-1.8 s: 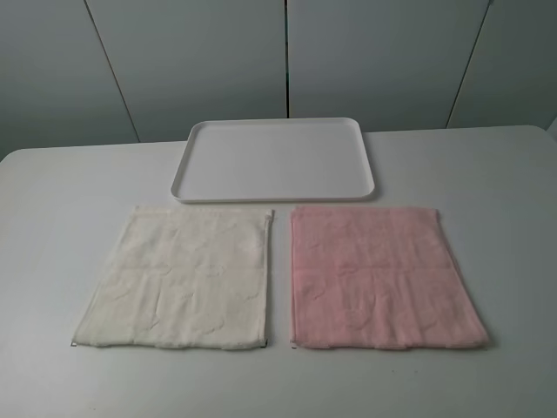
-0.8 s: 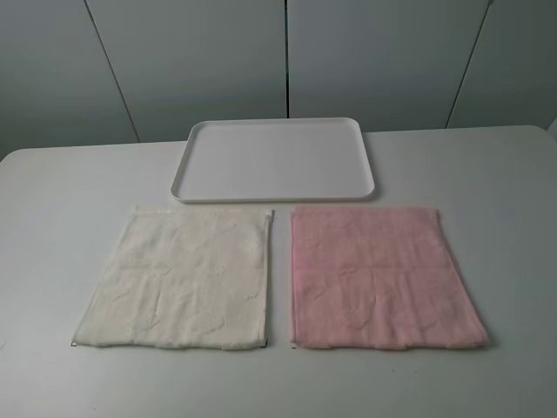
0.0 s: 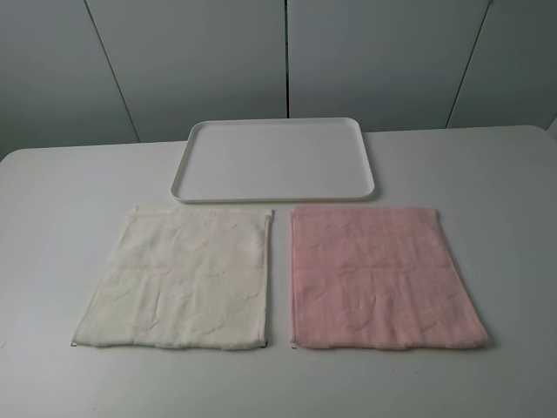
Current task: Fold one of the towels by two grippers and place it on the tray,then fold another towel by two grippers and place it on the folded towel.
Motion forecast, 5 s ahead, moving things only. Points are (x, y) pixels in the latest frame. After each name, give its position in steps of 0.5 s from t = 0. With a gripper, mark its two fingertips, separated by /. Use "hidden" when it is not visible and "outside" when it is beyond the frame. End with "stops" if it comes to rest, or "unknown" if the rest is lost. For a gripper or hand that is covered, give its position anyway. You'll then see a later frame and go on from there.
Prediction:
left gripper: outside outside (50, 183)/(54, 166) (145, 244)/(146, 230) (240, 305)/(238, 294) (293, 350)/(290, 338) (292, 373)/(291, 359) (294, 371)/(293, 347) (294, 372)/(294, 340) (298, 370)/(297, 331) (298, 370)/(297, 331)
right gripper: outside outside (545, 232)/(549, 253) (535, 213)/(540, 232) (525, 194)/(531, 211) (514, 187)/(521, 203) (502, 197)/(510, 210) (501, 214)/(511, 228) (499, 228)/(512, 242) (507, 241)/(519, 265) (511, 259)/(513, 331)

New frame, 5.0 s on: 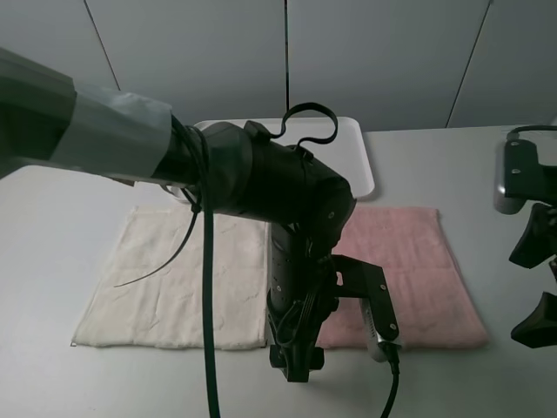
left gripper: (298, 370)/(297, 331) (298, 370)/(297, 331) (298, 370)/(297, 331) (298, 370)/(297, 331) (298, 370)/(297, 331) (298, 370)/(297, 331) (299, 370)/(298, 331) (300, 370)/(299, 332) (305, 366)/(304, 337) (311, 362)/(309, 343) (317, 356)/(315, 345)
right gripper: (512, 260)/(513, 336) (509, 282)/(526, 368) (502, 297)/(515, 380) (496, 313)/(504, 393) (493, 315)/(500, 393) (490, 317)/(499, 394) (484, 317)/(494, 393) (467, 317)/(477, 354) (464, 318)/(471, 340) (465, 320)/(468, 334) (466, 321)/(467, 330)

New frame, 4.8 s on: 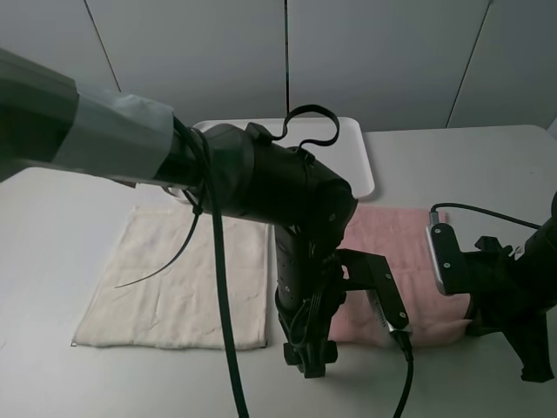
pink towel: (388, 277) (392, 278) (396, 279) (396, 274) (386, 248) (392, 237) (392, 232) (392, 219) (391, 232) stops
left gripper: (314, 359)/(312, 347) (320, 353)/(318, 342) (327, 346)/(324, 338) (331, 329)/(328, 323) (334, 275)/(329, 269) (346, 237)/(341, 231) (352, 215)/(347, 209) (341, 200)/(336, 194) (336, 199)/(315, 200) (320, 205)/(274, 190) (326, 220)/(281, 209)
right gripper: (466, 321)/(466, 331) (467, 320)/(467, 329) (469, 318)/(468, 327) (467, 305)/(466, 314) (454, 255)/(455, 266) (446, 235)/(449, 245) (434, 226)/(438, 234) (441, 204)/(444, 212) (436, 203)/(456, 217) (452, 197)/(522, 191) (446, 208)/(510, 210)

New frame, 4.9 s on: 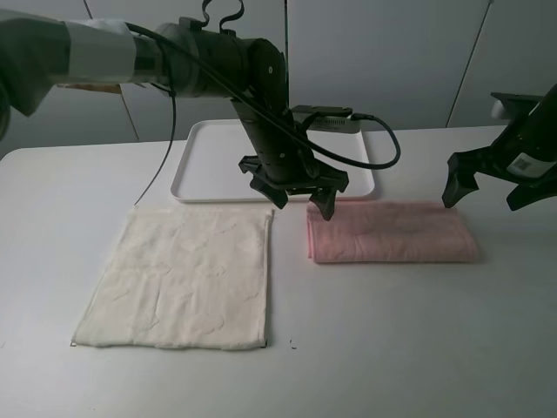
pink towel: (391, 232) (391, 232) (390, 232) (389, 233) (388, 233) (388, 233) (388, 234) (388, 235) (377, 230) (363, 224) (355, 228)
left gripper: (327, 219)/(282, 208) (321, 226)/(275, 215) (318, 233)/(272, 222) (315, 240)/(270, 228) (314, 243)/(269, 230) stops
right gripper: (447, 206)/(511, 209) (440, 215)/(503, 218) (437, 225)/(498, 228) (434, 234)/(493, 237) (434, 236)/(486, 239) (437, 237)/(471, 237) (441, 239)/(461, 236) (443, 237)/(455, 232) (420, 215)/(432, 214) (390, 197)/(402, 199) (370, 205)/(383, 208)

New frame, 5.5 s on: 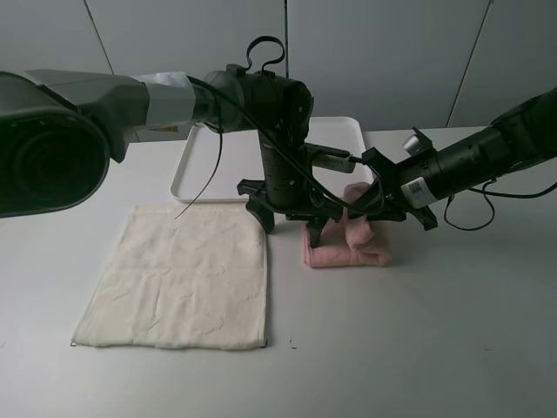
pink towel: (346, 232) (345, 231) (339, 229) (337, 229) (334, 228) (332, 228) (332, 228) (332, 228) (331, 231) (328, 232) (321, 181)
left gripper: (313, 246)/(269, 233) (311, 202)/(265, 196) (313, 181)/(269, 175) (311, 180)/(267, 174) (308, 178)/(265, 173) (307, 177)/(263, 172) (307, 178)/(265, 172) (309, 178)/(266, 173) (312, 180)/(271, 173) (265, 192)/(221, 182) (222, 207)/(176, 197)
right gripper: (349, 213)/(364, 218) (349, 214)/(365, 219) (327, 208)/(339, 219) (340, 200)/(358, 215) (353, 192)/(378, 211) (362, 189)/(392, 212) (355, 209)/(383, 231) (349, 222)/(372, 235) (351, 226)/(366, 230) (347, 226)/(362, 229) (338, 166)/(354, 169)

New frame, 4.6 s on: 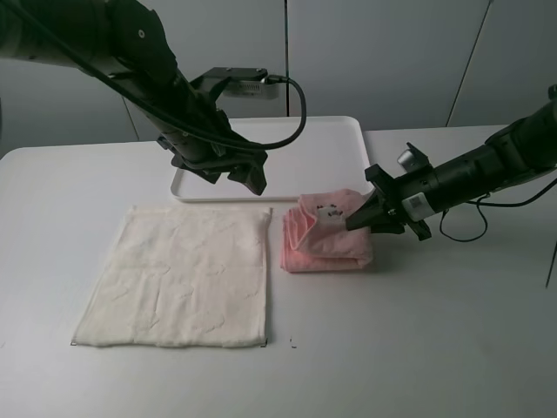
pink towel: (327, 232) (319, 171) (281, 78) (254, 87) (266, 128) (275, 151) (282, 158) stops
left gripper: (259, 193)/(214, 183) (219, 208)/(173, 198) (221, 202)/(176, 193) (221, 202)/(176, 193) (220, 203)/(176, 193) (217, 208)/(173, 197) (210, 218)/(167, 205) (166, 226)/(130, 221) (96, 252)/(66, 242) (50, 298)/(23, 285) (28, 318)/(8, 298)
right gripper: (346, 226)/(362, 229) (336, 155)/(352, 159) (298, 62)/(314, 67) (270, 73)/(286, 81) (278, 114)/(296, 127) (290, 119)/(316, 133) (307, 91)/(347, 99) (330, 107)/(376, 110) (363, 147)/(415, 143) (357, 194)/(409, 188) (295, 266)/(349, 272)

